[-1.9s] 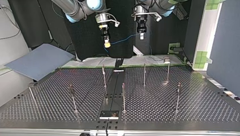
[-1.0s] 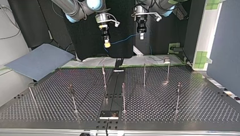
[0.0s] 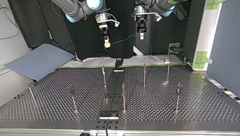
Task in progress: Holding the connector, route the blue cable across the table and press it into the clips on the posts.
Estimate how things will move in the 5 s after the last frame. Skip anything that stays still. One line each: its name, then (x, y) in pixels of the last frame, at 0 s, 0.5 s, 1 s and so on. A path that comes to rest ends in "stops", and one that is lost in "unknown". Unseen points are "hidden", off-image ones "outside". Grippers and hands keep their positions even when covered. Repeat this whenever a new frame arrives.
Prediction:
blue cable with connector: (137, 35) (137, 35) (137, 35) (138, 34) (138, 32) (138, 32) (140, 35) (144, 40) (150, 45) (152, 52) (155, 56)
robot's left gripper: (141, 39) (141, 39) (141, 39) (141, 39) (142, 36) (142, 35) (139, 38) (150, 43) (163, 47) (171, 52) (173, 58)
robot's right gripper: (108, 45) (108, 45) (108, 45) (110, 40) (110, 40) (110, 40) (112, 44) (118, 53) (123, 56) (128, 57) (131, 64)

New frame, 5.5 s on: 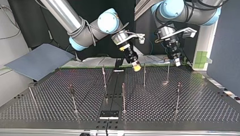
blue cable with connector: (157, 60) (165, 68) (170, 74) (171, 80) (172, 83) (172, 86) (171, 88) (171, 88) (170, 87) stops
robot's left gripper: (178, 65) (185, 71) (188, 78) (188, 83) (190, 87) (193, 94) (195, 98) (195, 96) (195, 90) (189, 79) (187, 72)
robot's right gripper: (137, 66) (141, 73) (145, 79) (145, 86) (145, 87) (143, 88) (139, 91) (138, 91) (137, 90) stops

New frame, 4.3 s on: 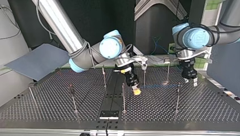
blue cable with connector: (170, 86) (169, 86) (169, 86) (169, 86) (169, 86) (169, 86) (169, 87) (169, 87) (169, 87) (168, 82) (166, 73)
robot's left gripper: (191, 83) (187, 74) (183, 70) (176, 74) (169, 80) (166, 86) (168, 95) (167, 97) (168, 95) (168, 85) (165, 78)
robot's right gripper: (137, 89) (138, 89) (136, 89) (136, 89) (135, 89) (135, 89) (135, 89) (135, 89) (135, 89) (135, 85) (131, 77)

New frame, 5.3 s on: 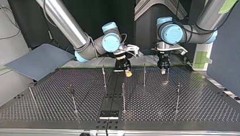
blue cable with connector: (165, 68) (164, 64) (164, 65) (164, 66) (164, 67) (164, 70) (163, 70) (162, 73) (159, 75) (159, 75) (158, 73)
robot's left gripper: (163, 73) (160, 64) (160, 67) (156, 64) (155, 66) (155, 68) (154, 68) (156, 72) (157, 79) (158, 78) (156, 73)
robot's right gripper: (129, 72) (127, 66) (127, 64) (127, 64) (124, 66) (123, 67) (122, 66) (118, 68) (116, 71) (115, 74) (114, 73)

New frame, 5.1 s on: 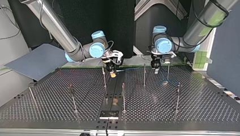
robot's left gripper: (155, 71) (152, 59) (145, 60) (133, 63) (134, 62) (134, 64) (132, 67) (131, 71) (133, 70) stops
robot's right gripper: (114, 73) (114, 72) (114, 73) (113, 73) (113, 73) (113, 73) (113, 73) (113, 73) (113, 73) (112, 73) (109, 75)

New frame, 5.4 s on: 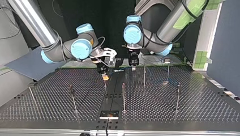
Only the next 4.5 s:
blue cable with connector: (157, 76) (156, 79) (158, 81) (158, 83) (159, 86) (158, 88) (156, 89) (156, 90) (155, 89) (153, 83)
robot's left gripper: (133, 70) (134, 73) (137, 81) (134, 83) (137, 87) (136, 91) (139, 97) (140, 98) (140, 94) (139, 84)
robot's right gripper: (107, 75) (104, 78) (99, 80) (100, 81) (101, 82) (101, 86) (96, 92) (93, 94) (92, 94) (90, 95)

